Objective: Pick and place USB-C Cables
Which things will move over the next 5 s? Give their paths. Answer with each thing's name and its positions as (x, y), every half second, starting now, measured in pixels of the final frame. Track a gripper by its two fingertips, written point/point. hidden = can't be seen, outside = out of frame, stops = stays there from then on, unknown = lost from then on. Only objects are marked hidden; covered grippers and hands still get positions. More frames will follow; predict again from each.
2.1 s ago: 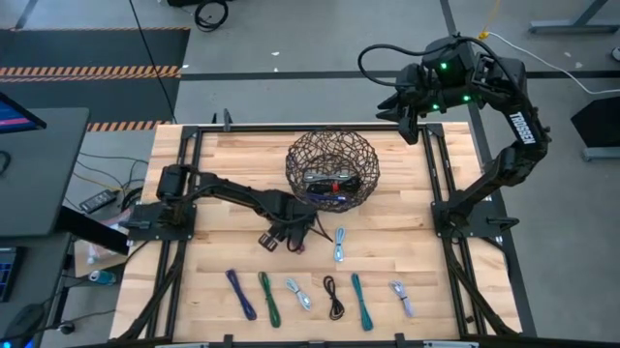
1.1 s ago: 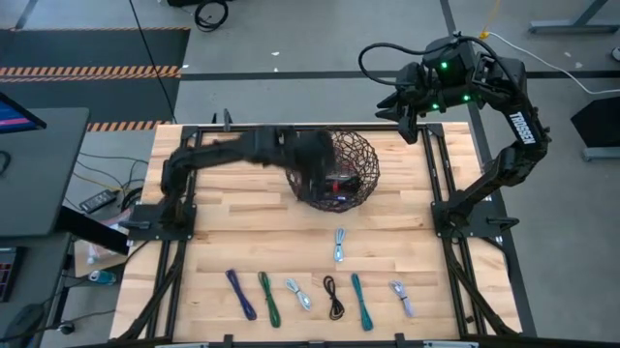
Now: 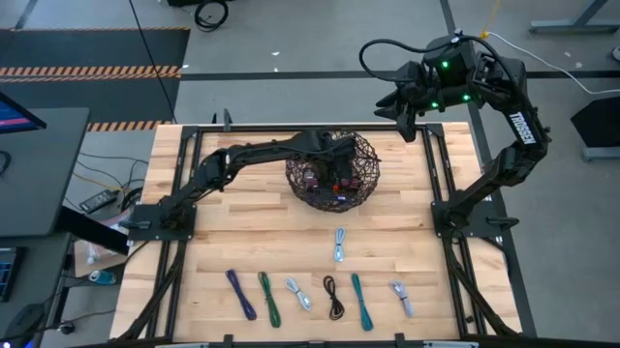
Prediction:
robot's left gripper: (330, 182)/(330, 182) (329, 177)/(329, 186) (306, 160)/(309, 171) (273, 142)/(279, 155) (254, 136)/(261, 149) (253, 131)/(260, 145) (255, 128)/(261, 141) (255, 128)/(262, 141) stops
robot's right gripper: (374, 114)/(375, 106) (374, 114)/(375, 106) (379, 121)/(381, 113) (374, 131)/(376, 125) (366, 187)/(369, 181) (400, 255)/(406, 249) (392, 290)/(399, 286) (400, 304)/(413, 299) (395, 297)/(409, 293) (393, 297)/(406, 292) (397, 294)/(404, 291)

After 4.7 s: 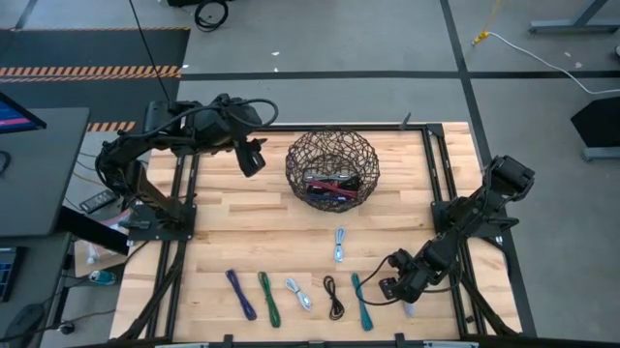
lavender coiled cable: (403, 298) (401, 299) (375, 262) (353, 205) (347, 182) (340, 186) (331, 189) (328, 191) (319, 197) stops
robot's left gripper: (259, 126)/(266, 139) (259, 126)/(266, 139) (258, 126)/(266, 139) (258, 126)/(266, 139) (259, 131)/(266, 144) (260, 132)/(267, 145) (260, 132)/(267, 145) (260, 132)/(267, 145) (256, 134)/(262, 147) (255, 140)/(263, 152) (278, 185)/(287, 192)
robot's right gripper: (392, 295)/(405, 291) (399, 295)/(400, 295) (372, 267)/(373, 267) (347, 191)/(348, 190) (333, 174)/(333, 173) (337, 187)/(336, 186) (330, 188)/(330, 187) (331, 188)/(329, 182) (349, 189)/(348, 182) (369, 153)/(372, 146) (403, 123)/(409, 116)

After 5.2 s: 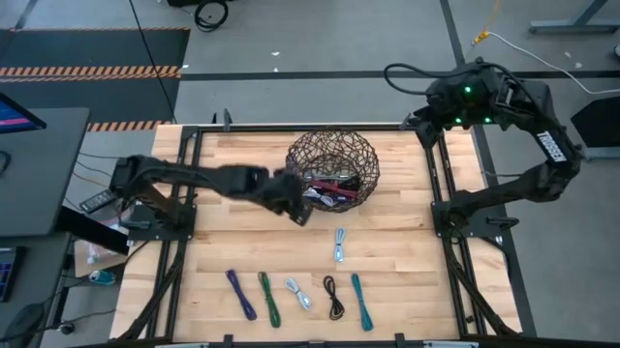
robot's left gripper: (298, 208)/(306, 214) (299, 232)/(307, 235) (303, 225)/(310, 228) (309, 188)/(312, 194) (281, 176)/(282, 187) (272, 173)/(273, 185) (270, 178)/(271, 191) (270, 185)/(270, 197) stops
robot's right gripper: (406, 121)/(412, 114) (396, 123)/(401, 114) (385, 136)/(388, 128) (372, 177)/(374, 170) (343, 220)/(349, 213) (331, 252)/(341, 249) (330, 250)/(340, 249) (329, 260)/(343, 259) (326, 242)/(341, 242) (326, 248)/(340, 248) (334, 250)/(336, 250)

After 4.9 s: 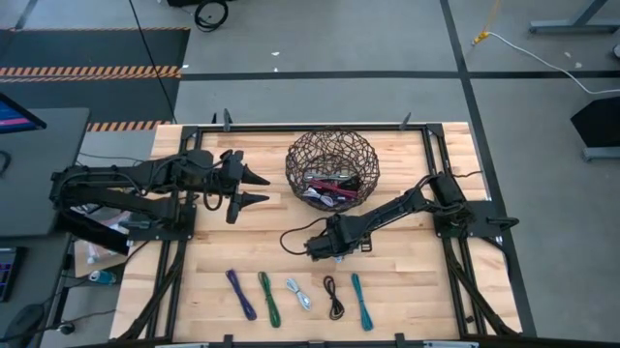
light blue coiled cable: (339, 245) (337, 215) (334, 184) (332, 165) (332, 186) (332, 184) (335, 184) stops
robot's left gripper: (270, 184)/(270, 197) (270, 184)/(270, 197) (270, 184)/(269, 197) (269, 178)/(270, 190) (268, 174)/(270, 184) (267, 174)/(269, 184) (267, 174)/(269, 184) (266, 173)/(269, 183) (264, 194)/(266, 202) (263, 222)/(266, 229) (291, 202)/(293, 209)
robot's right gripper: (336, 249)/(338, 249) (298, 242)/(300, 241) (335, 177)/(336, 176) (341, 169)/(341, 168) (348, 190)/(348, 188) (340, 186)/(339, 184) (338, 189)/(338, 179) (323, 175)/(323, 165) (328, 139)/(332, 128) (339, 128)/(343, 118) (339, 150)/(342, 141)

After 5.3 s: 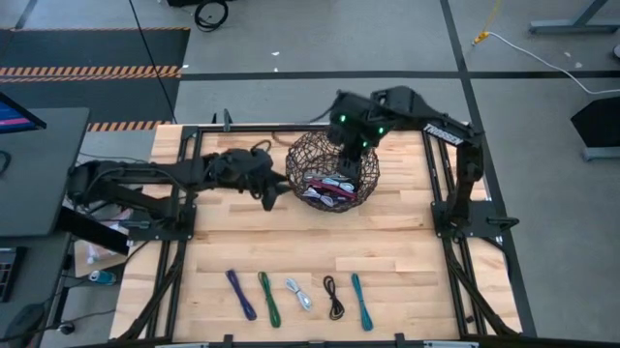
light blue coiled cable: (338, 184) hidden (338, 184) (338, 184) (338, 184) (338, 184) (339, 187) (338, 190) (336, 192) (335, 195) (337, 197)
robot's left gripper: (289, 180)/(293, 187) (267, 150)/(269, 159) (249, 137)/(253, 147) stops
robot's right gripper: (337, 169)/(340, 160) (346, 197)/(349, 187) (346, 208)/(349, 199) (352, 208)/(353, 198) (348, 212)/(350, 200) (345, 219)/(346, 208) (340, 214)/(340, 212) (330, 217)/(330, 217) (329, 211)/(329, 211) (336, 220)/(336, 220) (324, 218)/(324, 218)

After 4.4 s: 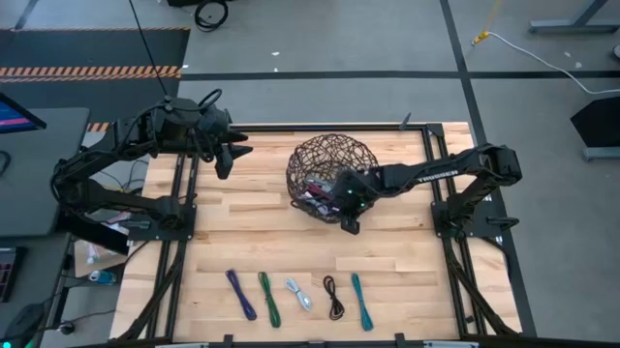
red coiled cable: (327, 197) (329, 200) (330, 202) (330, 203) (332, 204) (334, 206) (334, 206) (334, 206) (328, 215) (324, 225) (324, 225)
lavender coiled cable: (315, 204) (315, 206) (315, 208) (315, 209) (316, 210) (319, 212) (319, 212) (319, 212) (314, 221) (310, 233) (310, 233)
light blue coiled cable: (335, 194) (336, 197) (338, 200) (338, 200) (339, 201) (341, 202) (341, 202) (341, 202) (336, 210) (330, 219) (330, 219)
black wire basket: (332, 179) (334, 181) (336, 183) (336, 184) (337, 184) (337, 186) (337, 186) (337, 186) (331, 193) (324, 205) (324, 205)
robot's right gripper: (336, 217)/(336, 217) (323, 222)/(323, 222) (328, 170)/(328, 170) (359, 129)/(359, 129) (354, 143)/(354, 143) (350, 142)/(350, 142) (358, 130)/(358, 130) (358, 140)/(358, 140) (345, 151)/(345, 151) (334, 157)/(334, 157) (350, 152)/(350, 152)

